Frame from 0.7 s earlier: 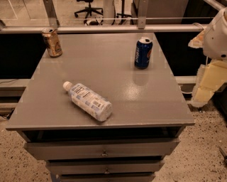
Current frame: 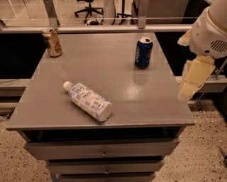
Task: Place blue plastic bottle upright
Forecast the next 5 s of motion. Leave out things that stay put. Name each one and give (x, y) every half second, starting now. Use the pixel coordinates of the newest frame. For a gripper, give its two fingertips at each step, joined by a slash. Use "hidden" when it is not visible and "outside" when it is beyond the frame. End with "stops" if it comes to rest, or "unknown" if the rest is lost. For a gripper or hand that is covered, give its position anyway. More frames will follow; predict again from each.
clear plastic bottle with blue label: (89, 102) (89, 102) (89, 102) (89, 102) (89, 102) (89, 102) (89, 102) (92, 98) (99, 89) (105, 66) (109, 51)
robot gripper with yellow fingers: (182, 99)/(178, 43) (149, 89)/(152, 41) (118, 85)/(131, 42) (88, 87)/(112, 48) (65, 97)/(96, 60) (59, 105)/(95, 71) (64, 108)/(95, 79) (73, 105)/(97, 82) (84, 95)/(98, 79) (89, 71)/(102, 57) (93, 54)/(105, 40)

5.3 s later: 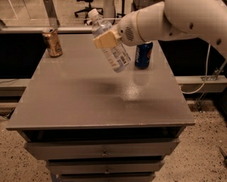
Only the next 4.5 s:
clear plastic bottle with blue label: (111, 43) (106, 37) (101, 36) (96, 37) (92, 39) (93, 47) (95, 53) (96, 58) (96, 64) (95, 65)
robot gripper with yellow fingers: (94, 43)/(106, 30) (89, 36)/(104, 22) (85, 35)/(101, 21) (81, 38)/(98, 23) (77, 40)/(95, 26) (79, 47)/(97, 33) (81, 53)/(99, 40) (83, 58)/(101, 44) (83, 64)/(102, 50) (82, 78)/(106, 48)

